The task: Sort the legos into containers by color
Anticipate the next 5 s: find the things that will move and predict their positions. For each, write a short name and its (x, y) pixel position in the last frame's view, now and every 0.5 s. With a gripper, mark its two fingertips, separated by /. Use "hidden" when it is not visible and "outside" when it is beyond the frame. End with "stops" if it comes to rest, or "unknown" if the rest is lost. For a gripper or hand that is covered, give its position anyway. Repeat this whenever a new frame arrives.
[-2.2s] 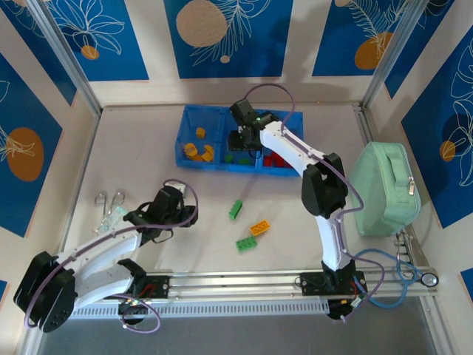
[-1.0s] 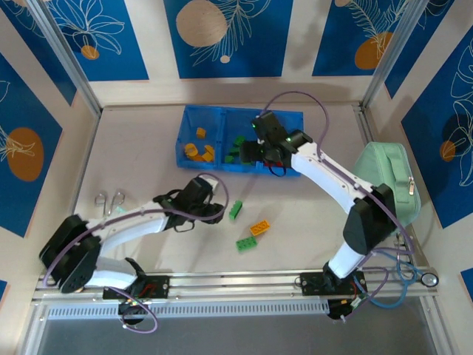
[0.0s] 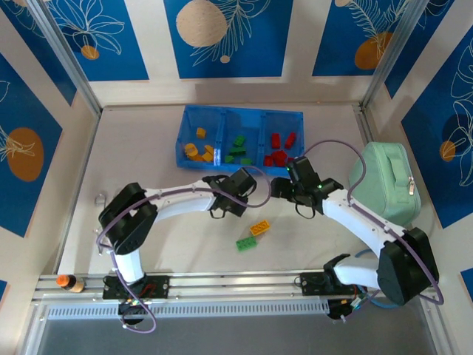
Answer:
wide green lego brick: (246, 243) (246, 243) (246, 243) (246, 243) (246, 243) hidden hidden hidden hidden (237, 147) (243, 151)
robot's left gripper: (235, 202)/(239, 205) (236, 154)/(241, 156) (244, 146)/(251, 148) (238, 143)/(250, 147) (216, 163)/(227, 166) (199, 184)/(211, 186) (183, 191)/(195, 192) (175, 201)/(187, 200) (174, 212)/(186, 211) (178, 213)/(190, 213) (189, 211)/(202, 212)
robot's right gripper: (276, 189)/(297, 193) (276, 212)/(296, 217) (274, 214)/(293, 219) (268, 218)/(290, 218) (247, 233)/(270, 226) (236, 247)/(260, 240) (233, 244)/(248, 240) (216, 194)/(232, 191) (229, 146)/(244, 144) (232, 142)/(246, 140) (230, 140)/(251, 137)

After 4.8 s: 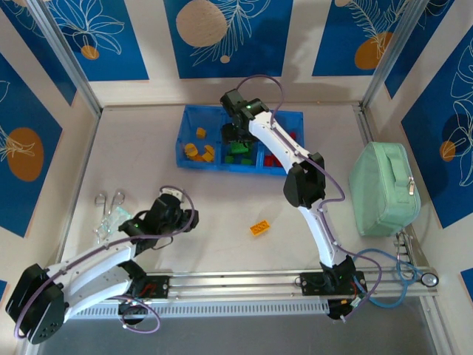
wide green lego brick: (239, 148) (251, 155) stops
yellow lego brick: (259, 228) (259, 228) (259, 228) (259, 228) (253, 217) (247, 206) hidden hidden hidden hidden (201, 144)
robot's left gripper: (183, 214)/(195, 214) (202, 209)/(216, 214) (233, 217)/(246, 226) (253, 222)/(264, 234) (255, 225)/(264, 236) (252, 220)/(257, 226) (212, 174)/(219, 175) (199, 151)/(206, 151) (195, 143)/(204, 143) (190, 143)/(204, 142) (173, 153)/(189, 152)
robot's right gripper: (230, 141)/(250, 138) (232, 142)/(254, 139) (255, 150)/(279, 150) (273, 175)/(297, 178) (279, 185)/(302, 190) (283, 189)/(305, 195) (286, 203)/(308, 210) (286, 208)/(308, 216) (286, 209)/(308, 217) (286, 208)/(308, 216) (291, 202)/(312, 210)

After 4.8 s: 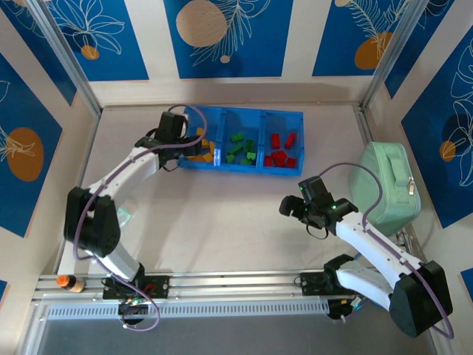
robot's left gripper: (180, 145)/(196, 145) (165, 168)/(182, 167) (153, 182)/(170, 180) (147, 182)/(165, 180) (138, 180)/(162, 179) (129, 191)/(153, 190) (129, 194)/(154, 193) (123, 192)/(149, 188) (119, 187)/(145, 182) (114, 184)/(140, 176) (115, 182)/(142, 173)
robot's right gripper: (287, 208)/(308, 216) (294, 182)/(315, 190) (294, 171)/(314, 178) (291, 165)/(312, 171) (301, 171)/(326, 172) (314, 188)/(342, 192) (314, 196)/(341, 200) (323, 190)/(350, 198) (322, 183)/(349, 190) (323, 178)/(349, 185) (319, 175)/(345, 181)

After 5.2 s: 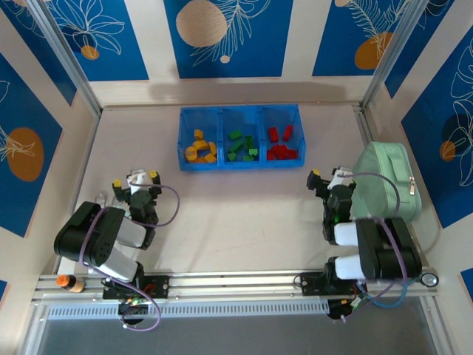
robot's left gripper: (120, 180)/(147, 173) (134, 174)/(162, 173) (135, 171)/(162, 171) (134, 167)/(160, 166) (134, 169)/(160, 168) (135, 169)/(161, 169) (139, 169)/(165, 170) stops
robot's right gripper: (318, 171)/(344, 178) (297, 173)/(322, 171) (304, 157)/(329, 158) (307, 162)/(332, 164) stops

